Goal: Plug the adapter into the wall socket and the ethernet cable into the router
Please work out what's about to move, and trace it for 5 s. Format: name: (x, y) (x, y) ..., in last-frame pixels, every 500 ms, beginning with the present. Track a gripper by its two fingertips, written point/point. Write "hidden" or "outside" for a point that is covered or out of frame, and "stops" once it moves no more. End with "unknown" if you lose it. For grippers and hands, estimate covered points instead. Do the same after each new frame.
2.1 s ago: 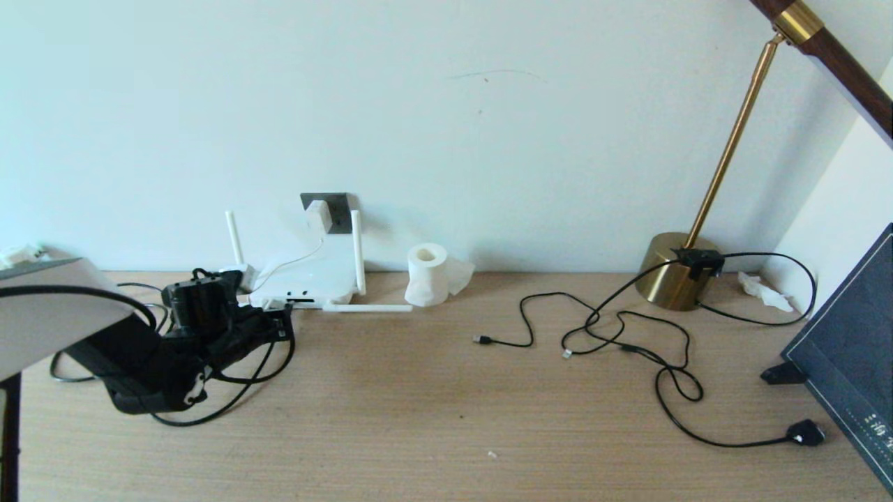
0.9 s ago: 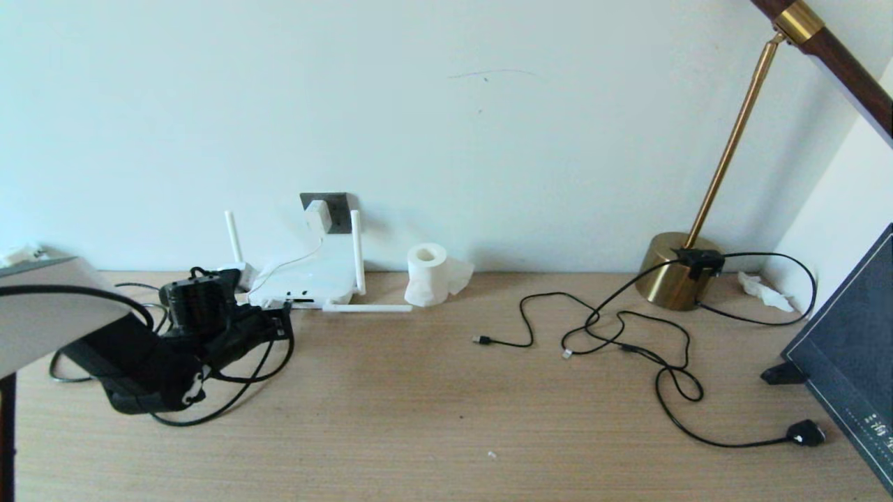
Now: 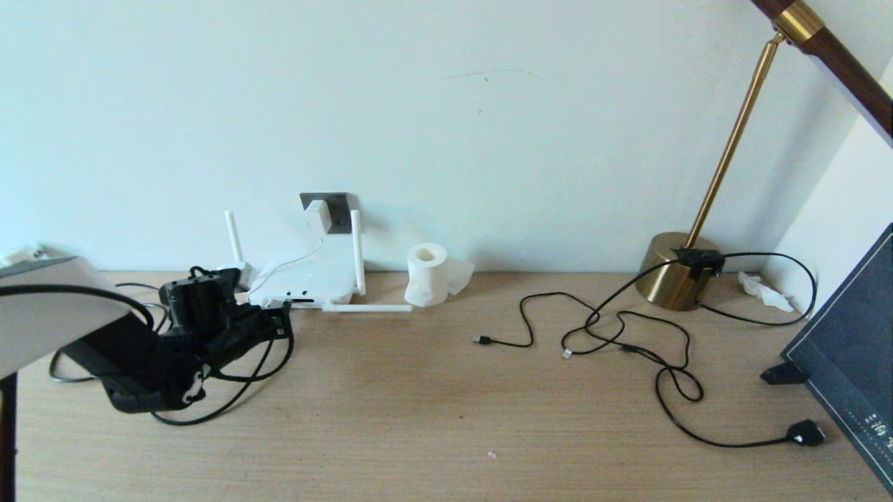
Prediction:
robot's left gripper: (282, 308)/(284, 308) (282, 307)/(284, 307) (282, 307)/(284, 307) (282, 304)/(284, 304) (283, 305)/(285, 305) (284, 304)/(286, 304) (285, 303)/(287, 303) (286, 301)/(288, 301) (286, 299)/(289, 299) (275, 300)/(298, 299) (258, 311)/(301, 310)

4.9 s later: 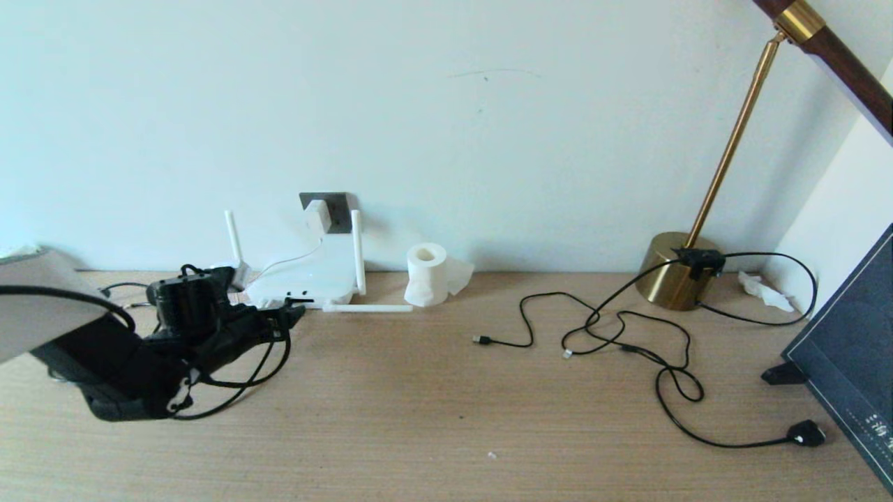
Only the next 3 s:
robot's left gripper: (261, 310)/(302, 309) (241, 317)/(295, 317) (217, 293)/(254, 296) (108, 439)/(112, 441) outside outside outside

